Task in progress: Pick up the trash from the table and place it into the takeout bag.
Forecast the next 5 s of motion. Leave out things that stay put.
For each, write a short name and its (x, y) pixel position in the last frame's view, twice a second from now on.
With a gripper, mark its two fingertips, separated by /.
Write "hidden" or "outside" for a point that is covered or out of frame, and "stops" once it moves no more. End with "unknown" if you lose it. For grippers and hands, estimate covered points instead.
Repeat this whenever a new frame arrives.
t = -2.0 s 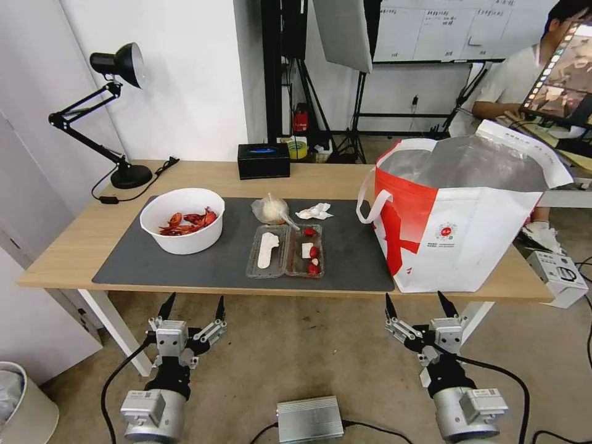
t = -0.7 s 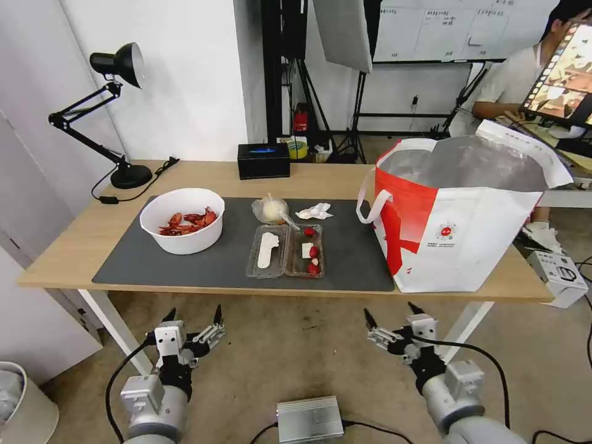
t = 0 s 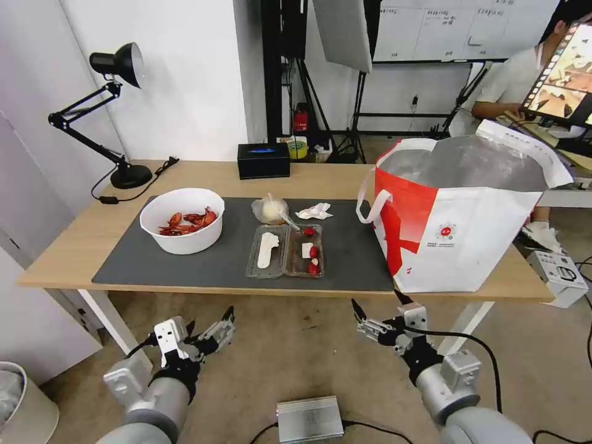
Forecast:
robot's left gripper: (193, 324)/(232, 307) (233, 312)/(252, 283) (248, 300)/(263, 269) (267, 291)/(282, 262) (279, 287)/(295, 259) (280, 283)/(295, 255) (273, 283)/(289, 255) (270, 280)/(285, 251) (267, 278)/(281, 248) (268, 269)/(279, 239) (268, 262)/(279, 233)
robot's right gripper: (396, 293)/(353, 302) (390, 288)/(348, 300) (376, 287)/(336, 300) (384, 284)/(343, 297) (391, 283)/(350, 294) (393, 283)/(352, 293) (391, 285)/(351, 294) (390, 287)/(350, 296) (386, 290)/(347, 299) stops

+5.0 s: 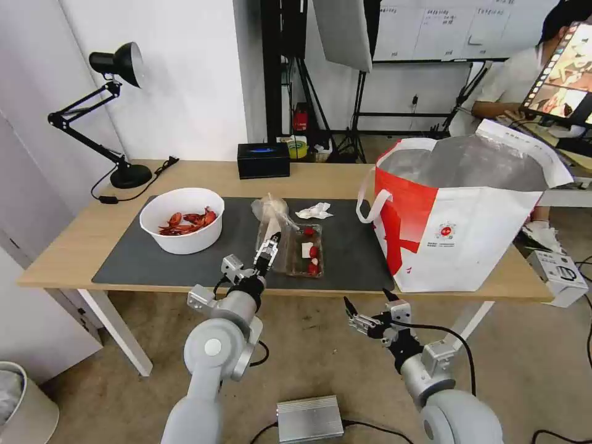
clear plastic clamshell container: (290, 245) (293, 245) (296, 244) (300, 245) stops
robot's left gripper: (268, 262)/(279, 233) (268, 258)/(278, 228) (273, 254)/(283, 224) (283, 256)/(294, 226) (298, 256)/(314, 228) (277, 238)/(299, 233) (293, 236)/(296, 237) (319, 249)/(319, 249) (325, 247)/(326, 247) (310, 246)/(310, 246) (304, 249)/(304, 249)
robot's right gripper: (384, 292)/(346, 300) (384, 292)/(345, 300) (386, 292)/(347, 300) (390, 292)/(350, 301) (401, 291)/(360, 299) (405, 290)/(363, 298) (401, 290)/(360, 298) (402, 283)/(363, 285) (397, 271)/(365, 264) (391, 266)/(363, 255) (376, 254)/(355, 237)

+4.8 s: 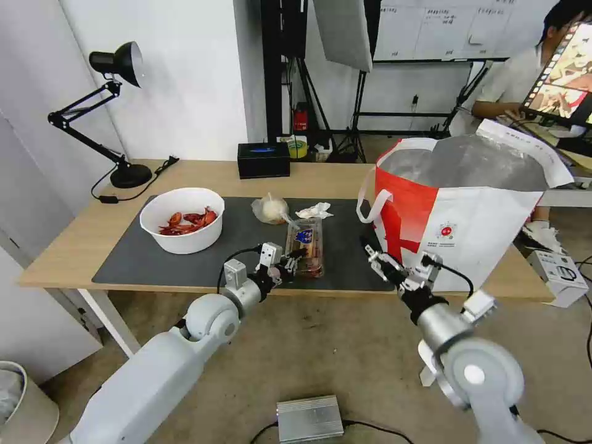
robot's left gripper: (305, 249)/(306, 249) (306, 249)/(306, 249) (305, 251)/(305, 251) (305, 254)/(305, 254) (306, 254)/(306, 254) (308, 256)/(308, 257) (308, 257)/(308, 258) (309, 258)/(309, 258) (309, 258)/(309, 258) (296, 250)/(296, 250) (269, 244)/(270, 244)
robot's right gripper: (384, 255)/(361, 240) (356, 249)/(337, 230) (339, 244)/(319, 224) (331, 245)/(310, 224) (325, 246)/(303, 226) (318, 245)/(296, 225) (315, 243)/(293, 223) (313, 247)/(296, 232) (310, 244)/(305, 240) (309, 242)/(308, 242) (309, 240)/(308, 239)

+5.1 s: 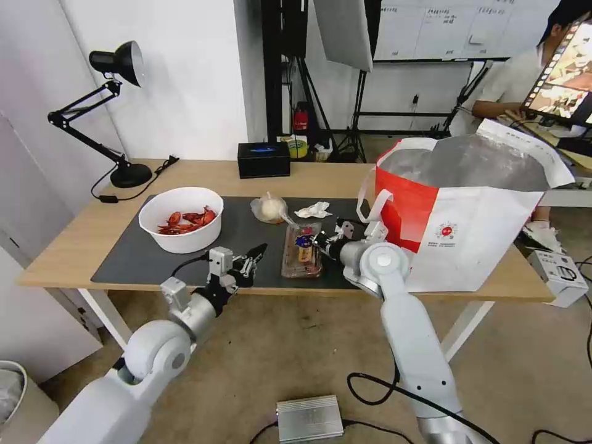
clear plastic clamshell container: (302, 250) (313, 215) (333, 174) (398, 122) (447, 112) (456, 129) (464, 147) hidden hidden hidden hidden
robot's left gripper: (265, 245)/(266, 245) (235, 251)/(256, 255) (216, 261)/(253, 269) (216, 267)/(253, 274) (219, 269)/(256, 276) (222, 272)/(259, 279) (224, 271)/(260, 278) (225, 271)/(262, 278) (223, 269)/(260, 277) (216, 268)/(254, 274) (213, 269)/(251, 278)
robot's right gripper: (309, 239)/(308, 239) (310, 223)/(310, 222) (337, 158)/(336, 158) (412, 98)/(412, 98) (465, 89)/(465, 88) (480, 109)/(479, 108) (478, 129)/(478, 129) (481, 131)/(470, 126) (484, 133)/(454, 118) (410, 139)/(379, 135) (363, 237)/(329, 252)

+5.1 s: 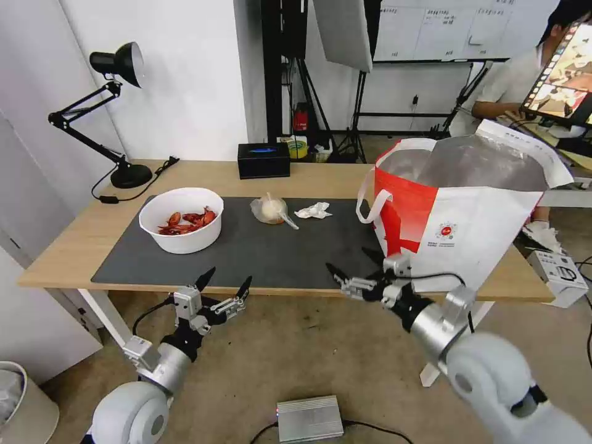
robot's left gripper: (213, 270)/(251, 278) (206, 278)/(243, 289) (204, 279)/(241, 290) (202, 279)/(240, 290) (204, 277)/(242, 288) (205, 279)/(243, 290) (206, 281)/(243, 291) (207, 284)/(244, 294) (209, 284)/(245, 293) stops
robot's right gripper: (362, 248)/(328, 264) (365, 278)/(330, 292) (365, 283)/(330, 297) (360, 282)/(325, 295) (342, 240)/(310, 249) (321, 222)/(287, 228) (322, 205)/(289, 209) (325, 204)/(292, 206) (324, 201)/(292, 204) (324, 205)/(293, 208) (323, 208)/(292, 212)

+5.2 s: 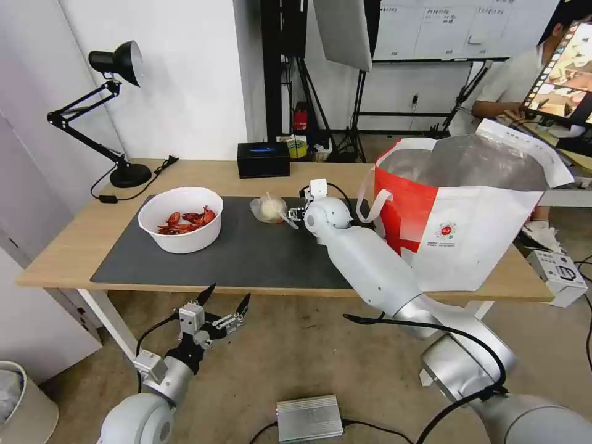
crumpled white tissue: hidden hidden hidden (313, 188) (336, 153) (359, 119) (398, 124) (441, 139) hidden hidden hidden
robot's right gripper: (322, 210)/(294, 212) (314, 215)/(304, 216) (310, 213)/(310, 213) (310, 193)/(310, 193) (308, 183)/(308, 183) (338, 136)/(338, 136) (408, 122)/(408, 122) (432, 145)/(432, 145) (436, 158)/(435, 157) (461, 156)/(435, 150) (476, 162)/(429, 152)

